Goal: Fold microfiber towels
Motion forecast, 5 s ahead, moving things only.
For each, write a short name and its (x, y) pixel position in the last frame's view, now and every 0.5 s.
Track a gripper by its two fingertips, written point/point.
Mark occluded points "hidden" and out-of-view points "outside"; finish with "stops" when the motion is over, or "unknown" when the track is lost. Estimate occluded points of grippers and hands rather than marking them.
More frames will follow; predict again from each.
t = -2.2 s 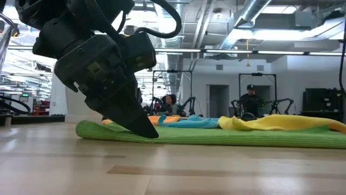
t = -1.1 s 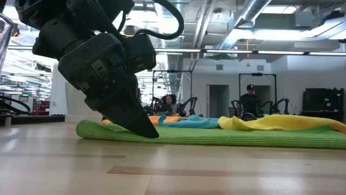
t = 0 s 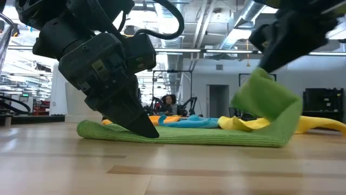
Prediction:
green microfiber towel: (208, 125) (201, 125) (195, 128) (190, 131) stops
robot's left gripper: (152, 142)/(152, 142) (155, 140)/(155, 140) (155, 139)/(155, 139) (156, 139)/(156, 139) (159, 136)/(159, 136) (160, 135)/(160, 135) (170, 89)/(170, 89) (205, 91)/(205, 91) (196, 140)/(196, 140) (193, 143)/(193, 143) (192, 144)/(192, 144)
robot's right gripper: (259, 74)/(258, 74) (223, 90)/(222, 90) (213, 116)/(211, 115) (208, 113)/(202, 112) (234, 56)/(230, 63) (244, 119)/(243, 120) (261, 124)/(260, 125) (242, 98)/(242, 99) (262, 144)/(262, 145) (237, 106)/(237, 107) (244, 114)/(244, 115)

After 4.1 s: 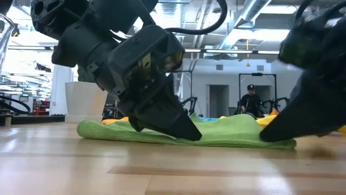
robot's left gripper: (195, 142)/(195, 142) (193, 144)/(193, 144) (193, 144)/(193, 144) (193, 144)/(193, 144) (193, 144)/(193, 144) (191, 138)/(191, 138) (144, 104)/(144, 104) (106, 114)/(106, 114) (87, 135)/(87, 135) (92, 114)/(88, 114) (75, 129)/(80, 125)
robot's right gripper: (264, 135)/(264, 136) (242, 118)/(243, 119) (238, 89)/(238, 90) (262, 144)/(261, 144) (251, 98)/(251, 99) (268, 141)/(268, 142) (255, 84)/(255, 85) (256, 80)/(255, 82) (249, 79)/(248, 82) (241, 75)/(240, 81) (239, 78)/(238, 84)

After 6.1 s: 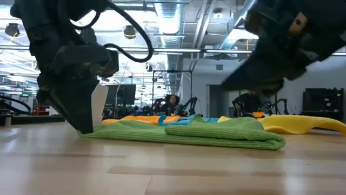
green microfiber towel: (188, 133) (188, 133) (188, 133) (194, 131) (199, 129) (205, 126) (208, 125) (212, 125) (218, 123) (222, 124) (227, 128)
robot's left gripper: (87, 139)/(87, 139) (90, 139)/(90, 139) (92, 134)/(92, 134) (90, 124)/(90, 124) (130, 87)/(130, 87) (157, 66)/(157, 66) (173, 51)/(173, 51) (199, 59)/(199, 59) (218, 81)/(218, 81) (233, 73)/(233, 73) (244, 89)/(244, 89)
robot's right gripper: (221, 87)/(221, 89) (198, 98)/(198, 99) (181, 119)/(181, 120) (180, 135)/(180, 135) (175, 105)/(175, 106) (216, 100)/(216, 101) (226, 123)/(226, 123) (227, 133)/(227, 133) (235, 118)/(235, 118) (268, 121)/(268, 121) (264, 122)/(264, 122)

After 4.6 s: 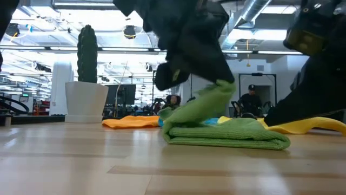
green microfiber towel: (223, 125) (228, 128) (229, 129) (230, 129) (230, 129) (231, 129) (231, 128) (231, 128) (231, 130) (231, 131) (237, 132)
robot's left gripper: (232, 83)/(232, 83) (245, 96)/(245, 96) (254, 95)/(260, 88) (256, 88)/(274, 64) (147, 69)/(150, 62) (151, 122)/(151, 122) (204, 93)/(204, 93) (241, 86)/(241, 86) (212, 52)/(212, 52) (206, 93)/(206, 93) (201, 109)/(201, 109)
robot's right gripper: (266, 121)/(266, 121) (265, 122)/(264, 122) (265, 123)/(265, 123) (266, 124)/(266, 125) (282, 105)/(282, 106) (276, 106)/(275, 107) (275, 110)/(275, 111) (265, 91)/(264, 92) (222, 99)/(222, 99) (259, 85)/(259, 86) (268, 135)/(267, 136)

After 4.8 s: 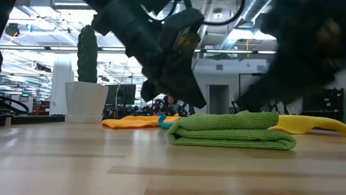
green microfiber towel: (231, 131) (245, 133) (247, 133) (248, 133) (247, 134) (252, 134) stops
robot's left gripper: (204, 104)/(204, 104) (203, 105)/(203, 105) (210, 130)/(210, 130) (213, 127)/(213, 127) (217, 105)/(217, 105) (212, 99)/(212, 99) (209, 130)/(209, 130) (206, 79)/(206, 79) (170, 69)/(175, 56) (130, 69)/(136, 59) (125, 71)/(132, 62)
robot's right gripper: (241, 104)/(241, 104) (251, 87)/(251, 88) (246, 133)/(247, 133) (234, 84)/(234, 85) (243, 143)/(243, 143) (238, 90)/(239, 91) (249, 136)/(249, 137) (268, 66)/(269, 73) (242, 91)/(232, 99) (230, 142)/(221, 139) (232, 145)/(228, 143)

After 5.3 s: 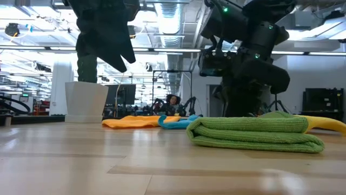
green microfiber towel: (254, 133) (202, 125) (194, 128) (206, 135) (206, 136) (206, 136) (209, 136) (212, 136) (202, 124) (138, 63) (86, 14)
robot's left gripper: (126, 70)/(134, 62) (116, 48)/(123, 38) (121, 70)/(129, 58) (146, 70)/(154, 56) (167, 84)/(176, 62) (189, 98)/(195, 86) (182, 133)/(184, 135) (176, 151)/(177, 154) (168, 120)/(168, 120) (147, 41)/(147, 41) outside
robot's right gripper: (226, 139)/(225, 139) (191, 112)/(191, 113) (184, 112)/(184, 112) (172, 90)/(169, 95) (255, 43)/(246, 59) (299, 21)/(295, 41) (312, 18)/(305, 39) (321, 15)/(312, 37) (322, 22)/(315, 41) (316, 24)/(310, 41) (310, 25)/(305, 41)

